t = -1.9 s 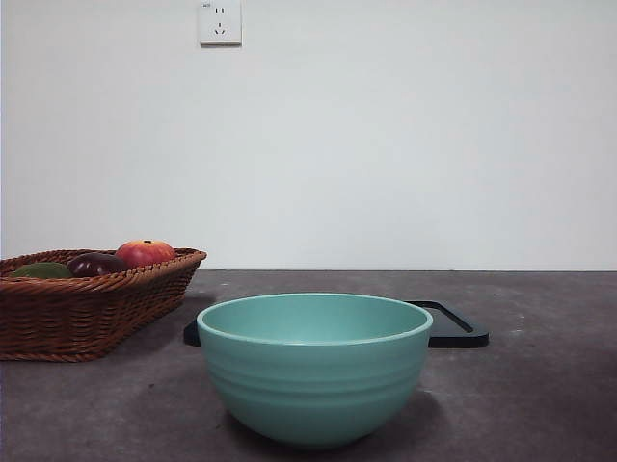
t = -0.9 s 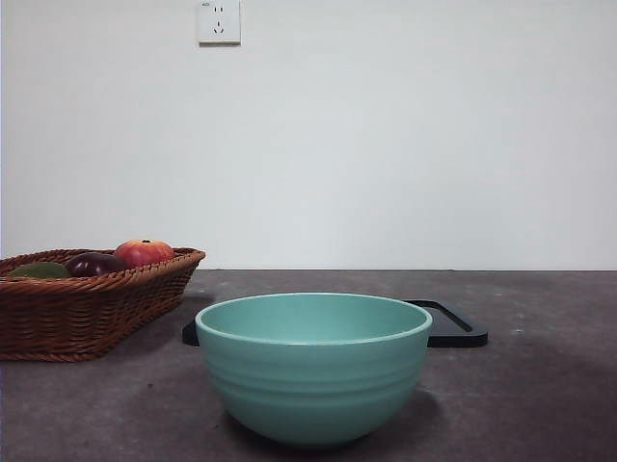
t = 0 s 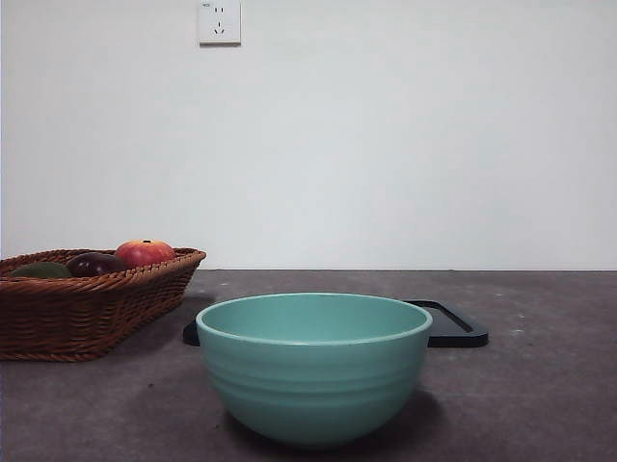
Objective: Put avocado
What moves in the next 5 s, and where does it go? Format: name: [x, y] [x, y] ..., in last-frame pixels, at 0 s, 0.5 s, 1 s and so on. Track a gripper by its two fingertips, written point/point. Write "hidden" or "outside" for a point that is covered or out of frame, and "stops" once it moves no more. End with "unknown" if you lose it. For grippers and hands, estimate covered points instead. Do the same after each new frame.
green avocado: [41, 286] [41, 286] [41, 286] [41, 286] [41, 286] [36, 286] [36, 221] [119, 115] [267, 179] [325, 310] [322, 334]
left gripper: outside [38, 13]/[0, 24] outside [23, 134]/[0, 135] [60, 230]/[0, 231] [69, 289]/[4, 288] [72, 231]/[12, 232] [165, 125]/[105, 151] [318, 198]/[247, 218] [378, 339]/[291, 340] [379, 358]/[274, 362]
right gripper: outside [552, 12]/[615, 25] [588, 53]/[615, 67] [590, 55]/[615, 70] [590, 56]/[615, 70] [590, 56]/[615, 70] [590, 56]/[615, 70] [590, 56]/[615, 70] [593, 48]/[615, 62] stops

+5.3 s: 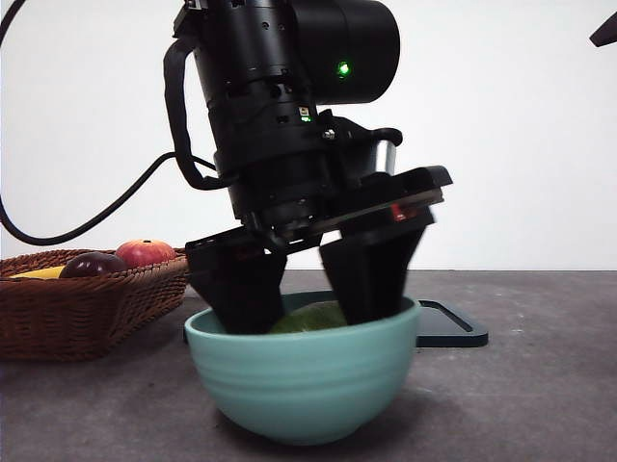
green avocado: [320, 347] [325, 351] [326, 352] [326, 352] [326, 352] [326, 352] [316, 320] [309, 279] [326, 283] stops
teal bowl: [304, 366] [312, 371] [313, 371] [313, 371] [313, 371] [313, 371] [306, 335] [303, 289] [323, 289] stops
left gripper: [380, 369]/[264, 373] [401, 291]/[279, 303] [318, 48]/[213, 94] outside outside outside outside outside outside outside outside
right gripper: [593, 42]/[615, 57] [593, 43]/[615, 57] [605, 54]/[615, 69] [613, 62]/[615, 76] [434, 119]/[541, 190] [412, 268]/[525, 295] [386, 321]/[455, 321] [372, 267]/[380, 267] [371, 260]/[398, 262] [365, 235]/[435, 241] outside

